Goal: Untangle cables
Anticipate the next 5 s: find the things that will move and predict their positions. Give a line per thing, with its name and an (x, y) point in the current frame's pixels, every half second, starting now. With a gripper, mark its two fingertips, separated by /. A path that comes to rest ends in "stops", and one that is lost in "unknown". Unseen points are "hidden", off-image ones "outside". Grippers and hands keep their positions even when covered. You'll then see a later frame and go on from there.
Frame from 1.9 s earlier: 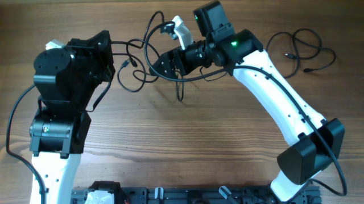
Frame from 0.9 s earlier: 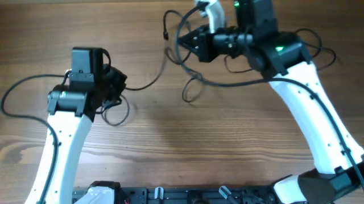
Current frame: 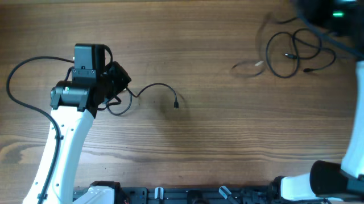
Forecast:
black cable with silver plug: (263, 48) (313, 89) (338, 92) (346, 82) (348, 87) stops
thin black cable: (138, 99) (138, 100) (138, 101) (138, 102) (148, 92) (162, 82) (165, 96) (161, 105) (171, 90) (231, 53) (314, 56)
robot's left gripper: (123, 78)/(123, 78) (123, 80)/(123, 79) (123, 80)/(123, 80) (123, 81)/(123, 81) (125, 81)/(125, 81) (148, 65)/(148, 65) (159, 70)/(159, 70) (161, 71)/(161, 71) (157, 84)/(162, 54) (146, 80)/(158, 58) (141, 81)/(156, 59)
robot's right gripper: (299, 1)/(299, 1) outside outside outside (344, 78)/(349, 105) (241, 60)/(257, 57) (173, 88)/(180, 74) (156, 91)/(157, 89) (167, 72)/(167, 72) (252, 7)/(252, 7) (349, 30)/(349, 30)

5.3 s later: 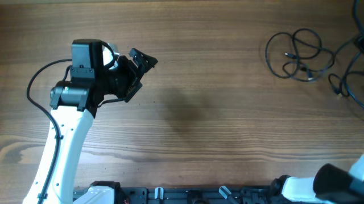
thin black cable: (317, 63) (319, 78) (320, 92) (321, 99) stops
robot's left gripper: (141, 83)/(156, 61) (141, 83)/(156, 61) (134, 82)/(150, 60) (131, 82)/(147, 60) (131, 82)/(147, 60) (131, 82)/(146, 60) (130, 82)/(146, 60) (130, 82)/(146, 60) (128, 81)/(144, 59) (97, 77)/(115, 56) (93, 98)/(117, 92)
robot's right gripper: (363, 37)/(363, 38) (329, 45)/(352, 67) (309, 29)/(339, 38) (284, 74)/(317, 79) (290, 59)/(324, 69) (280, 87)/(312, 87) (271, 99)/(301, 96) (258, 105)/(286, 103) stops

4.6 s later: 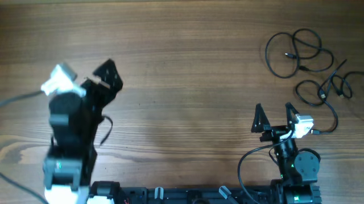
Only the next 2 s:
robot's left gripper: (92, 80)/(112, 63) (96, 102)/(120, 96) (100, 110)/(126, 106) stops

